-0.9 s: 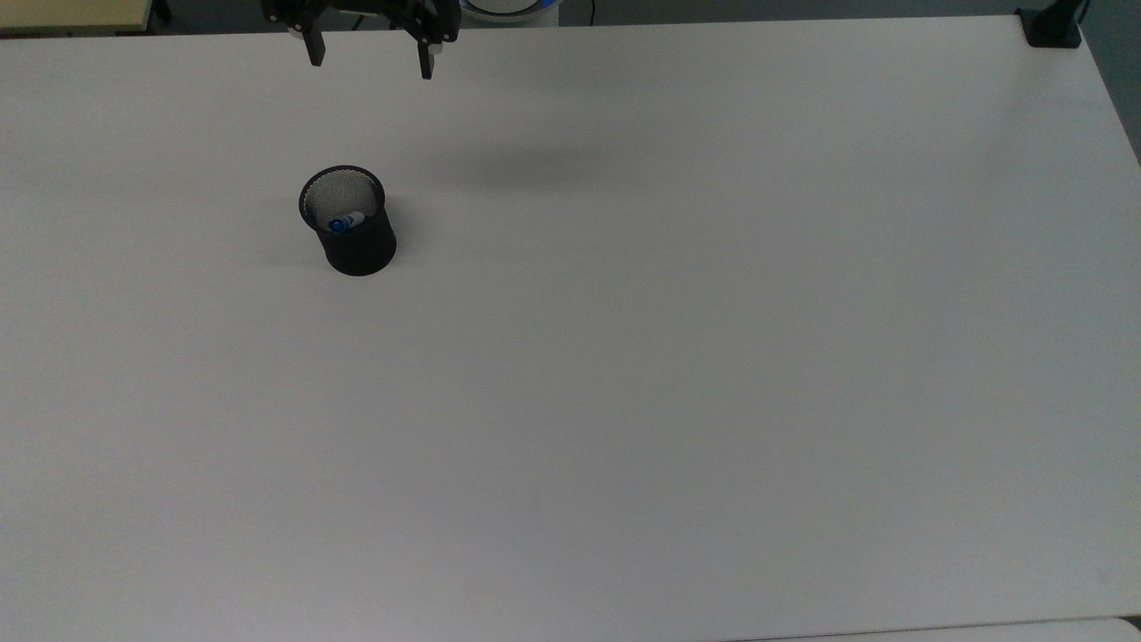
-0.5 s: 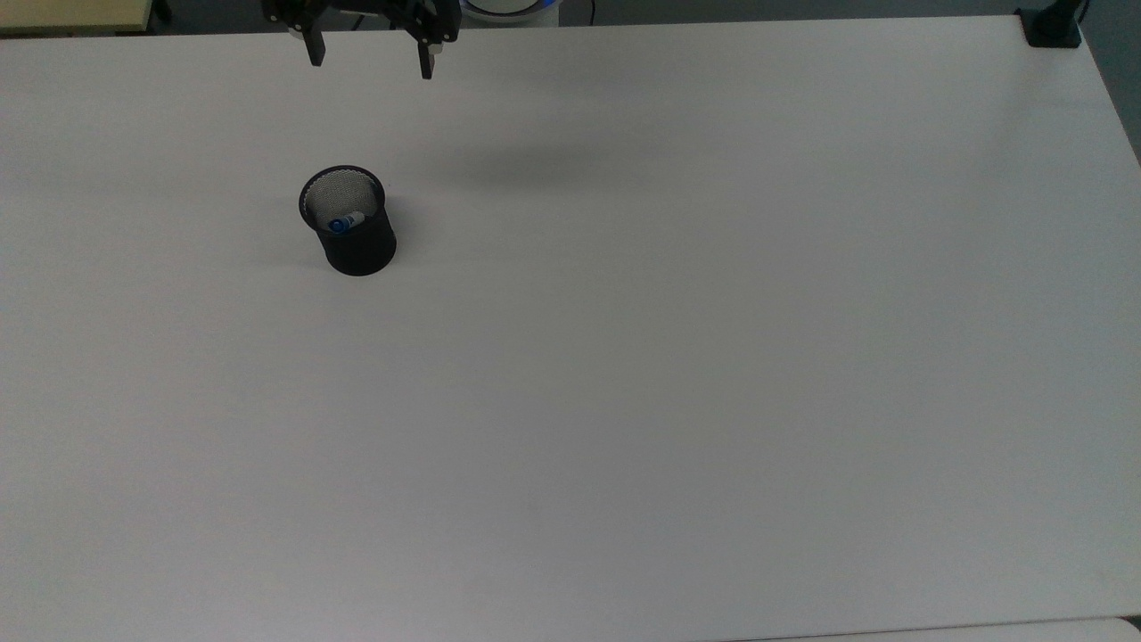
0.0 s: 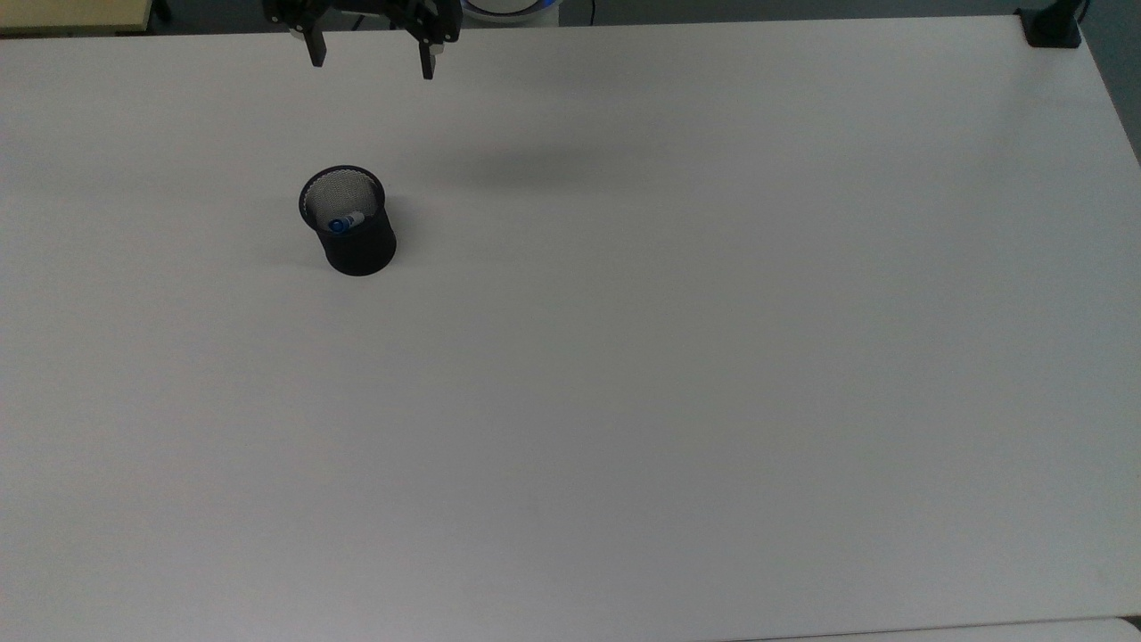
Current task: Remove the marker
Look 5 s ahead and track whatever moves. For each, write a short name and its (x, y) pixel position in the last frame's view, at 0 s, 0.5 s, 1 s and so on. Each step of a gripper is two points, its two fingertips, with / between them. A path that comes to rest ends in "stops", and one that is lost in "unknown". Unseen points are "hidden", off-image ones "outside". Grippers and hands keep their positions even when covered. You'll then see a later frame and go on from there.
blue and white marker: (351, 223) (351, 223) (351, 223) (351, 223) (349, 223) (337, 212) (305, 109) (418, 115) (504, 198) (533, 255) (537, 267)
gripper: (325, 62)/(425, 72) (356, 139)/(449, 135) (331, 176)/(421, 175) (319, 218)/(399, 218) (329, 240)/(357, 240) (319, 234)/(337, 235) (276, 105)/(297, 107) (396, 109)/(416, 108) (499, 238)/(516, 238) (532, 308)/(548, 308) (529, 324)/(555, 325)

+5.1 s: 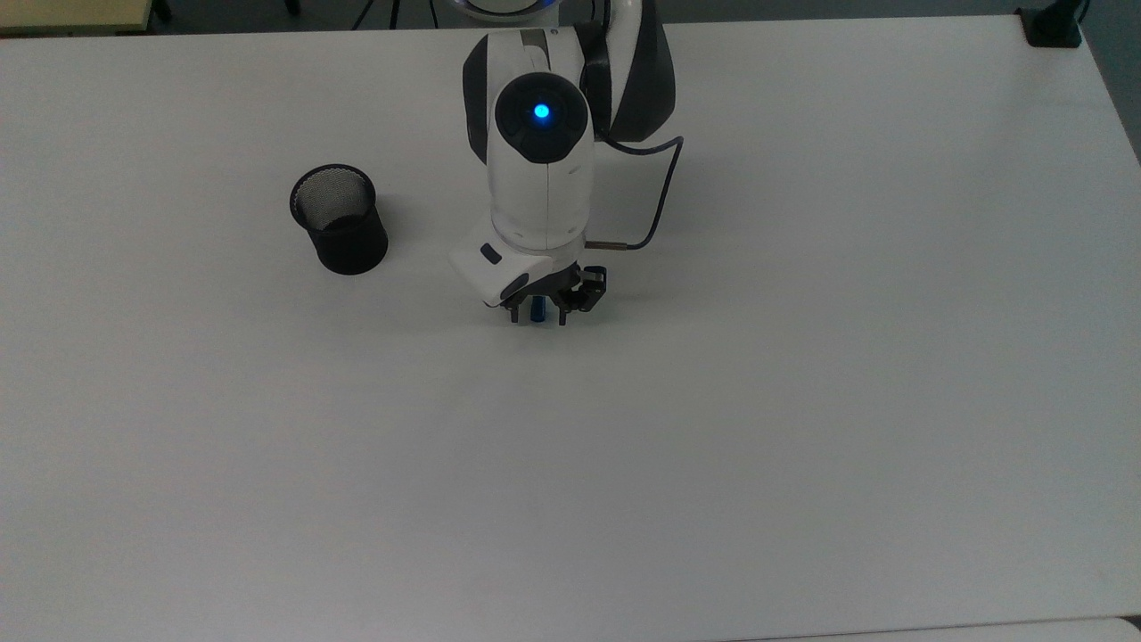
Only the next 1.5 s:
gripper: (523, 323)/(562, 325) (486, 262)/(571, 268) (388, 93)/(485, 110) (343, 10)/(441, 30)

